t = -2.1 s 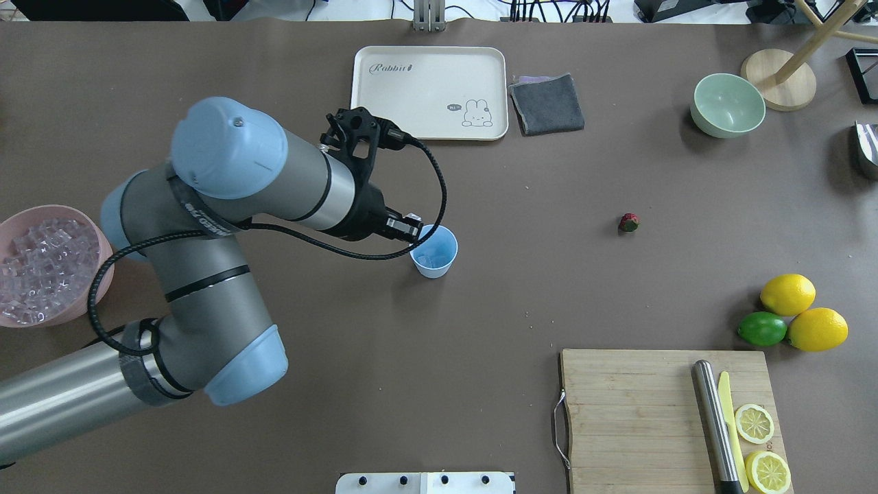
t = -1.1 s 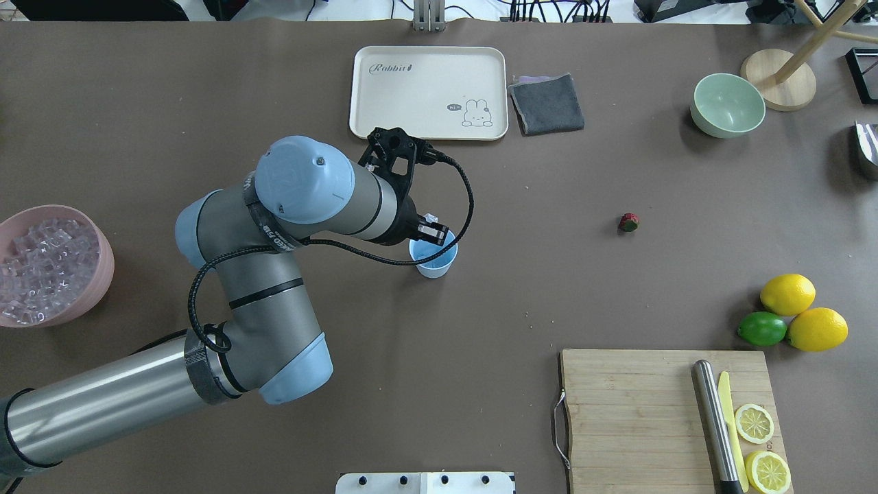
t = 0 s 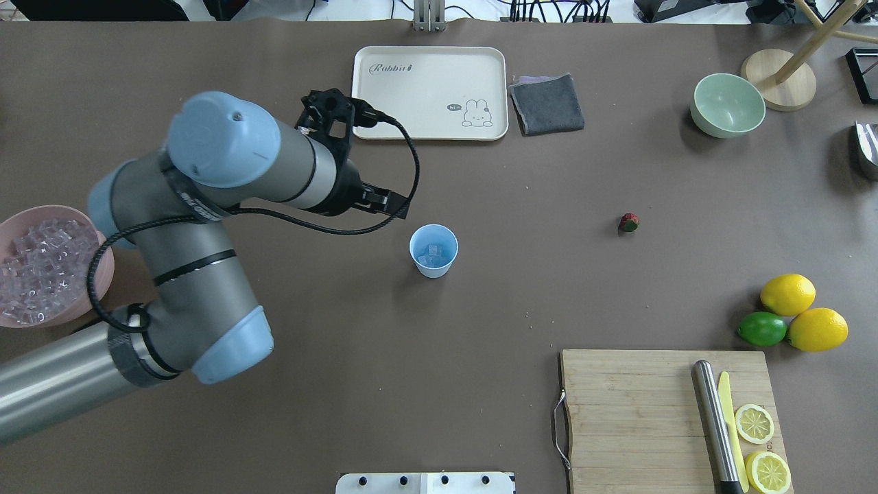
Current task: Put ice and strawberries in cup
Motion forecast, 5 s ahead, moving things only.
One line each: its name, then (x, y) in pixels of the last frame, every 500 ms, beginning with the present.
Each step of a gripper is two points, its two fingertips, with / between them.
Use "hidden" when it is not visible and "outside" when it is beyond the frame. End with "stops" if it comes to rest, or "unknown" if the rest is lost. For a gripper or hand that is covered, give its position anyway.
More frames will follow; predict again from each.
red strawberry: (628, 222) (628, 222) (628, 222) (628, 222) (628, 222) (628, 222) (628, 222) (628, 222) (598, 200) (565, 177) (508, 197)
robot's left gripper: (349, 196)/(400, 210) (164, 152)/(213, 168) (38, 140)/(85, 155) (16, 146)/(62, 162) (3, 146)/(49, 165) (4, 144)/(50, 163) (5, 144)/(51, 162) (6, 143)/(52, 161) (7, 143)/(53, 161) (9, 139)/(55, 157) (13, 136)/(59, 153)
robot's right gripper: outside (795, 120)/(844, 110) (657, 172)/(704, 159) (618, 203)/(662, 192) (612, 213)/(657, 203) (613, 217)/(657, 207) (614, 219)/(651, 211) (614, 220)/(646, 213) (618, 208)/(633, 205) (591, 164)/(606, 162) (461, 196)/(479, 196)

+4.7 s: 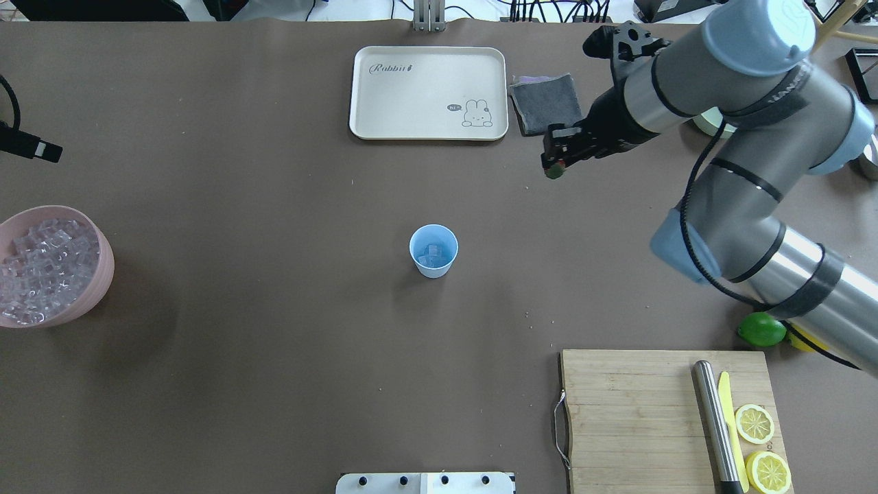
red strawberry: (554, 169) (485, 211) (437, 242) (439, 248) (441, 254) stops
robot's left gripper: (11, 137)/(57, 155) (13, 136)/(60, 152) (13, 136)/(59, 151) (17, 130)/(63, 146) (16, 130)/(62, 146) outside/(34, 133) outside outside outside outside outside
robot's right gripper: (547, 163)/(564, 162) (438, 215)/(456, 214) (429, 231)/(447, 230) (429, 231)/(449, 230) (450, 194)/(503, 191) (627, 141)/(680, 129) (870, 155)/outside outside outside outside outside

